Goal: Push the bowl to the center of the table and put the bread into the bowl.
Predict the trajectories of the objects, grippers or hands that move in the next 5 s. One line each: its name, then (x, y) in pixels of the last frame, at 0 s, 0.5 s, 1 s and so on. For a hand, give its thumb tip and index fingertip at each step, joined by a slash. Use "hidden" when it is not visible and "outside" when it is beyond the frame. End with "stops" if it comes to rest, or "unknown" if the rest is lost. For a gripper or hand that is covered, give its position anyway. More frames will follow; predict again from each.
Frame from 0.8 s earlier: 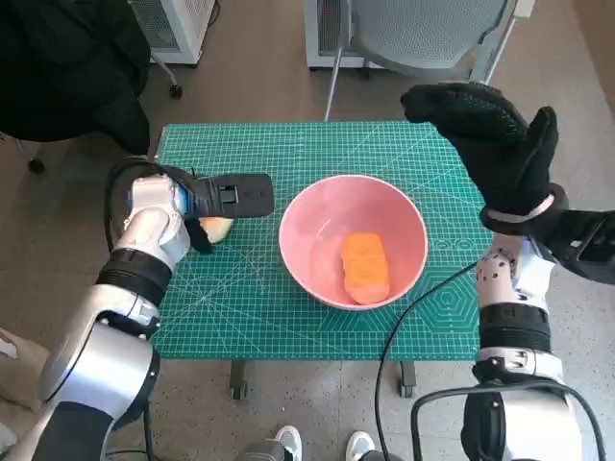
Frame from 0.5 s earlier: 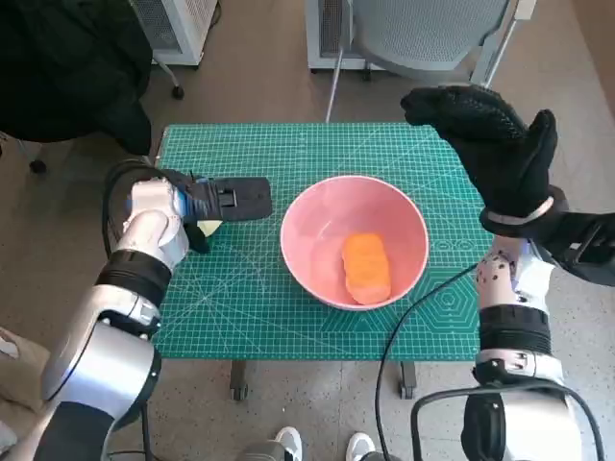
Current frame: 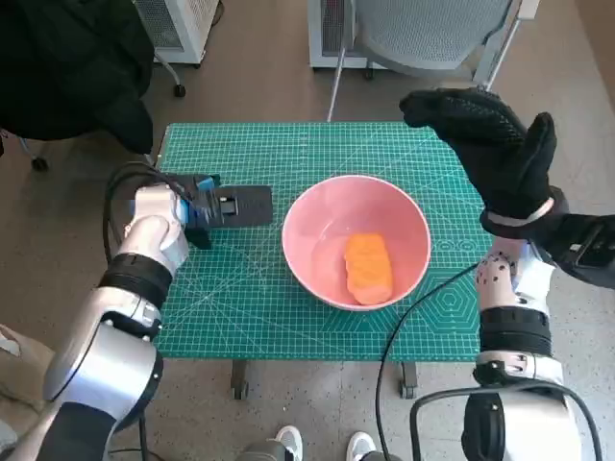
round bread bun: hidden (214, 209) (224, 196) (229, 184) (244, 165) (279, 165) (334, 195) (351, 211) (360, 223) (364, 236) (364, 239)
left robot hand: (206, 244)/(213, 199) (209, 230)/(220, 192) (219, 215)/(231, 178) (223, 204)/(234, 166) (234, 191)/(248, 143) (262, 192)/(287, 137) (314, 218)/(351, 170) (332, 231)/(370, 187) (339, 242)/(379, 199) (336, 245)/(374, 187) (332, 223)/(358, 149)
right robot hand: (545, 115)/(403, 105) (550, 115)/(406, 105) (543, 115)/(403, 106) (538, 116)/(399, 110) (534, 117)/(396, 114) (532, 120)/(393, 116) (534, 121)/(395, 117) (540, 119)/(397, 113) (546, 119)/(402, 111) stops

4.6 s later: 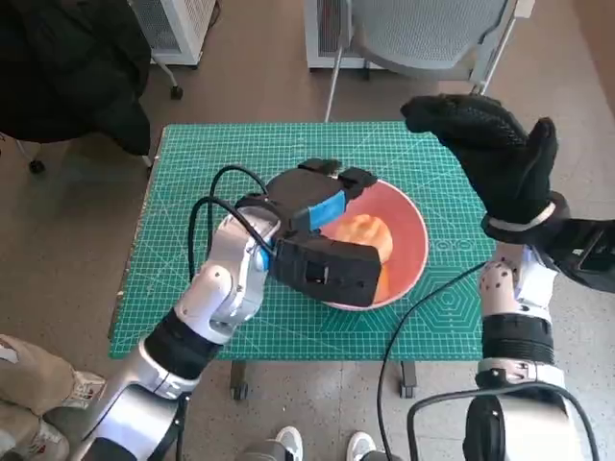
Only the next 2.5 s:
left robot hand: (334, 246)/(372, 183) (331, 218)/(354, 141) (327, 190)/(337, 98) (293, 151)/(294, 40) (232, 131)/(226, 13) (218, 142)/(205, 4)
right robot hand: (546, 120)/(404, 110) (546, 118)/(404, 108) (546, 116)/(404, 106) (534, 104)/(399, 91) (509, 81)/(378, 63) (495, 69)/(361, 55)

